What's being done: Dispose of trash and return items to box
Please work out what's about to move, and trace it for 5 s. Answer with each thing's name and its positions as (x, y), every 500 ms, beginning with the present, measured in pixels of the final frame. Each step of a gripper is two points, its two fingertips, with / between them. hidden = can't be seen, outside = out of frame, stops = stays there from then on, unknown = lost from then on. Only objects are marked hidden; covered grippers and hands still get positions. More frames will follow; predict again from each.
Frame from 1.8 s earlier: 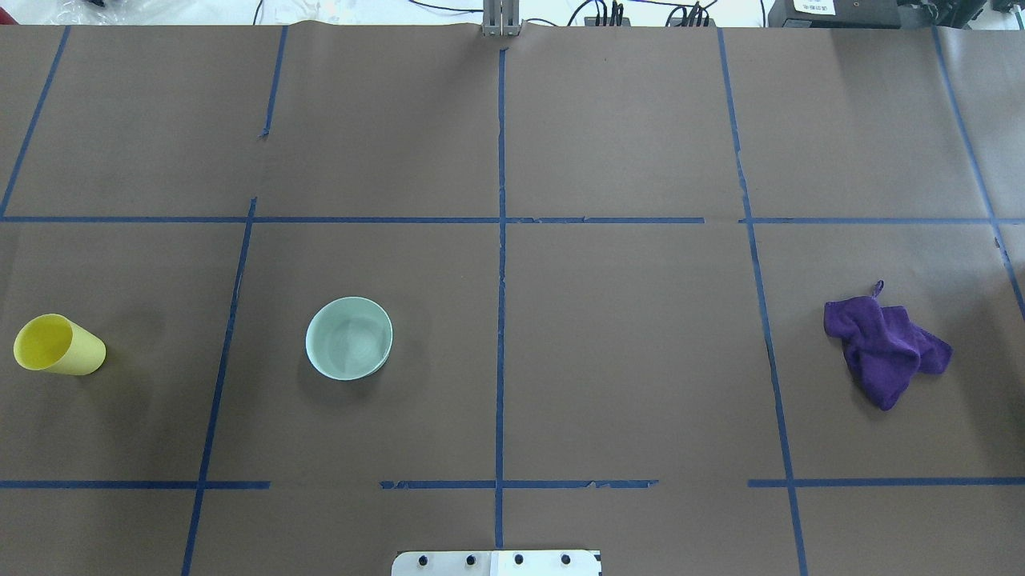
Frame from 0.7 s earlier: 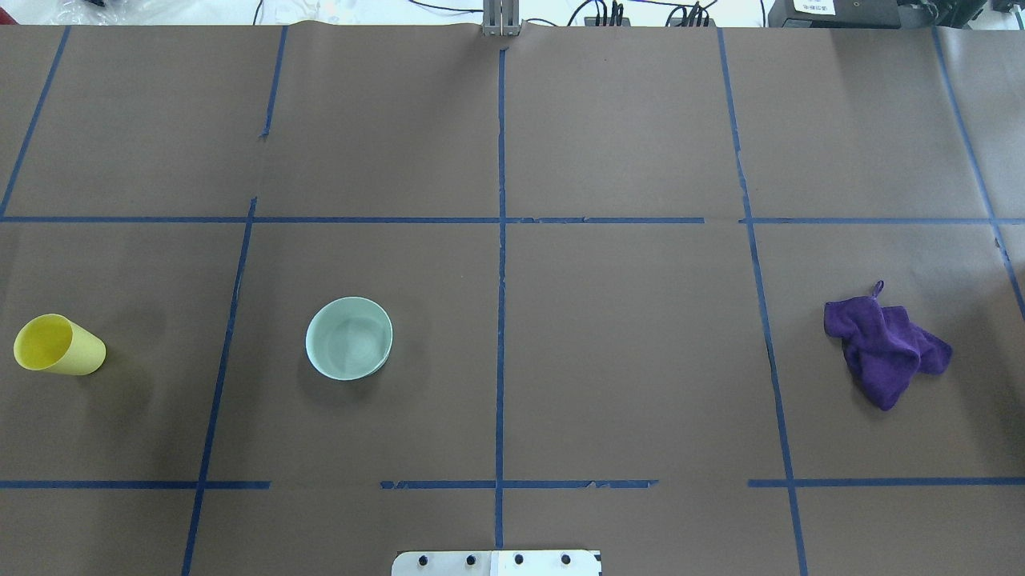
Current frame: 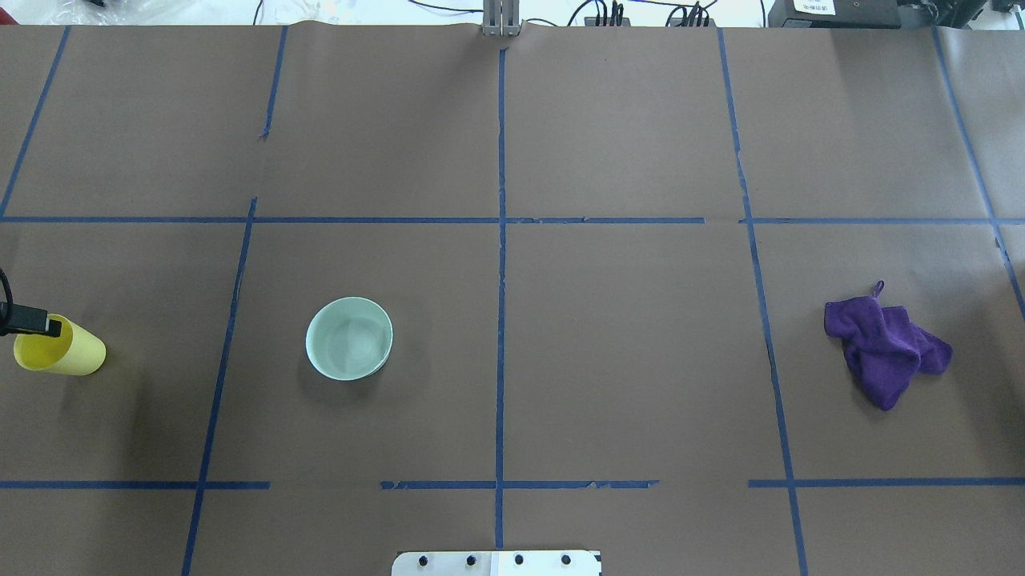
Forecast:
yellow cup: (59, 346) (59, 346) (67, 338) (36, 280) (2, 222) hidden hidden hidden hidden hidden hidden
purple cloth: (884, 346) (884, 346) (884, 346) (884, 346) (884, 346) (884, 346) (884, 346) (885, 345) (896, 335) (954, 265) (1013, 175)
robot's left gripper: outside/(57, 328) (24, 347)/(64, 345) (49, 340)/(51, 340) (22, 308)/(25, 308) outside outside outside outside outside outside outside
robot's right gripper: outside outside outside outside (994, 267)/outside (909, 322)/(964, 316) (866, 358)/(921, 350) (866, 367)/(907, 361) (898, 356)/(905, 355) (968, 302)/(975, 301) outside

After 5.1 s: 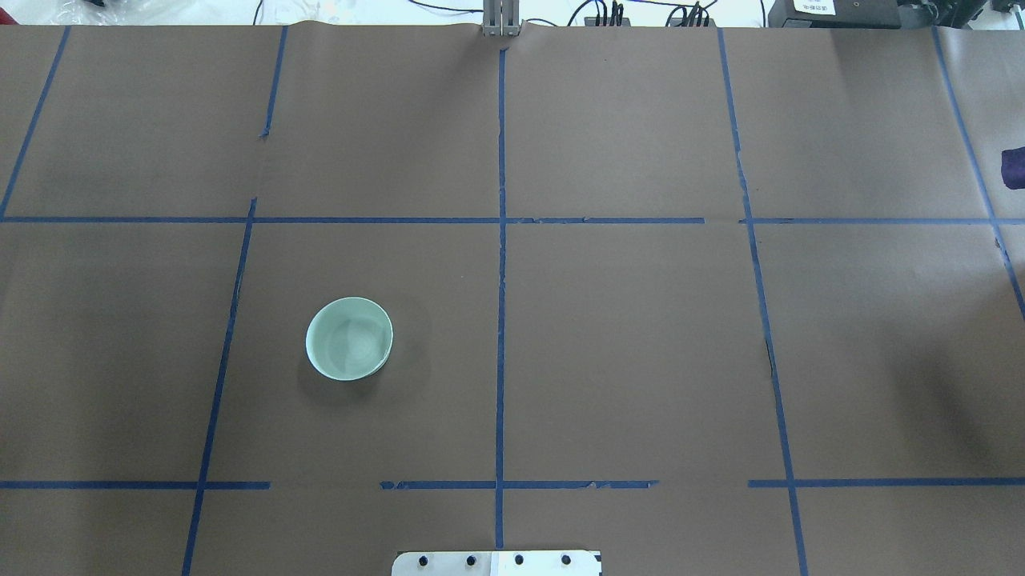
robot's left gripper: outside outside outside outside outside outside outside (26, 213)/(87, 211) (185, 272)/(247, 262) (259, 325)/(319, 311) (291, 348)/(345, 336)

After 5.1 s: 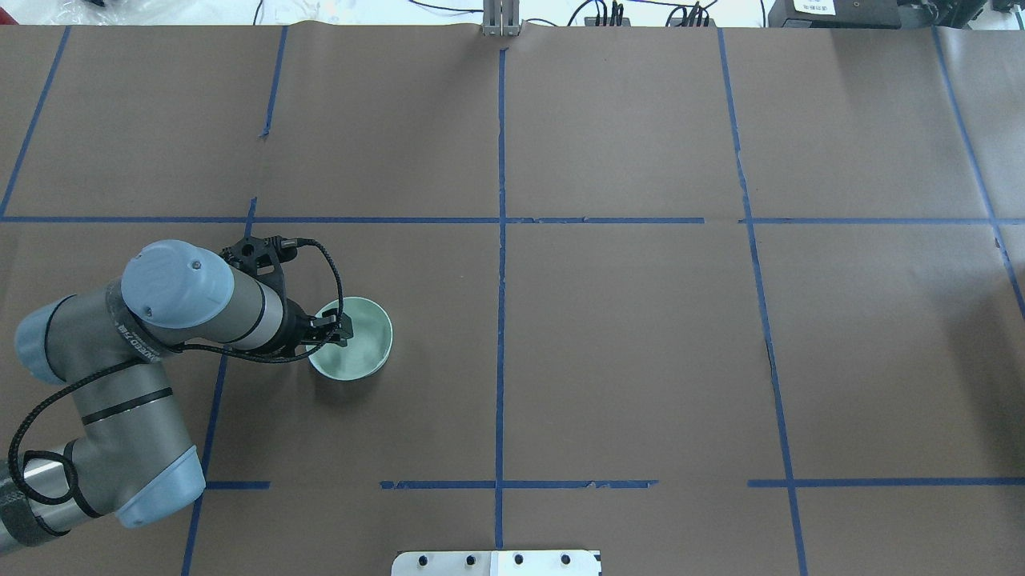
pale green bowl: (349, 338) (350, 336) (326, 304) (241, 225) (119, 159) (3, 134) hidden hidden hidden hidden hidden
robot's left gripper: (292, 349)/(344, 337) (315, 347)/(321, 346) (302, 326)/(304, 325) (209, 230)/(211, 230) (84, 159)/(86, 159) outside outside outside outside outside outside

